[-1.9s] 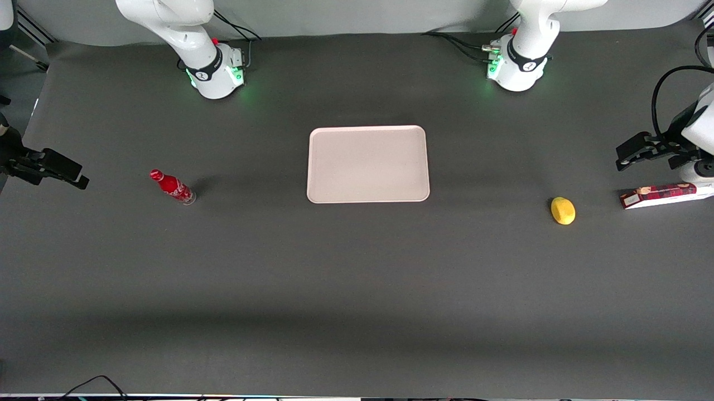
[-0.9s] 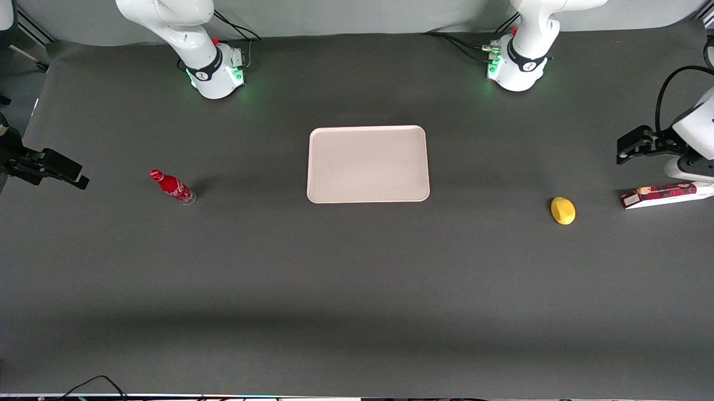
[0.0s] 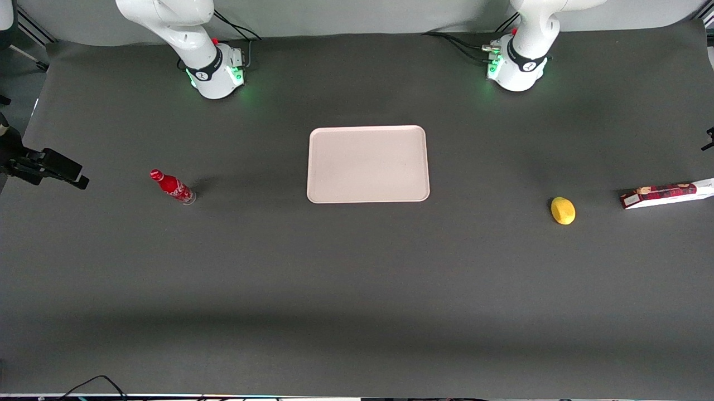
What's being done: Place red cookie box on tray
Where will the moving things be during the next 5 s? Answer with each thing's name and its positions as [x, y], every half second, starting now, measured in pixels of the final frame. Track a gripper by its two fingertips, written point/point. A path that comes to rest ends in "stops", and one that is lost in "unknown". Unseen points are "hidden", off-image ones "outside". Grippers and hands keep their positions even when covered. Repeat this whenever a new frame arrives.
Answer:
red cookie box: [669, 195] [669, 195] [669, 195] [669, 195] [669, 195] [669, 195] [678, 202] [686, 210] [708, 219] hidden [702, 189]
gripper: [710, 148]/outside [709, 151]/outside [695, 168]/[713, 197] [690, 178]/[708, 206] [682, 178]/[699, 206] [673, 179]/[688, 206] [675, 188]/[684, 204] [691, 202]/[692, 205] outside outside outside

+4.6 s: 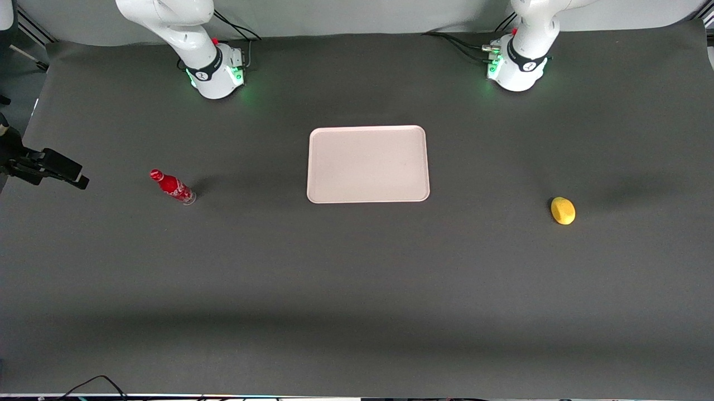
red cookie box: hidden [702, 189] [629, 172] [511, 148] [460, 134] [424, 139] [417, 148] [412, 157] [410, 160] [408, 163] [407, 165]
gripper: outside outside [629, 173]/[632, 175] [512, 142]/[515, 143] [451, 128]/[453, 128] [417, 137]/[419, 137] [419, 149]/[421, 149] [411, 156]/[413, 156] [410, 161]/[412, 161] [406, 165]/[411, 165] [395, 164]/[422, 164]

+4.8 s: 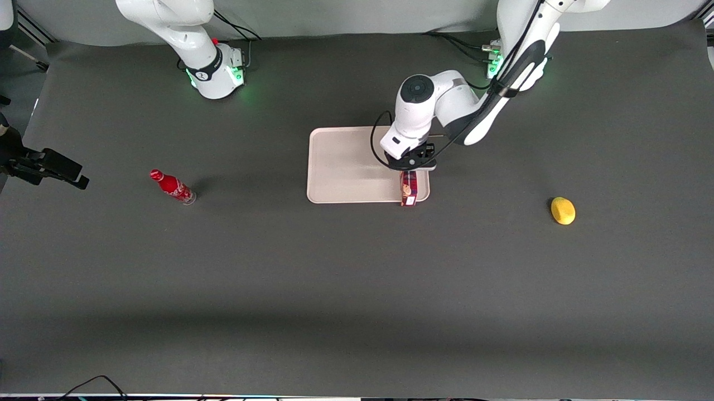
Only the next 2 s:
gripper: [400, 165]/[417, 165] [395, 166]/[424, 165] [417, 160]/[452, 159] [516, 148]/[562, 151] [585, 155]/[632, 155]

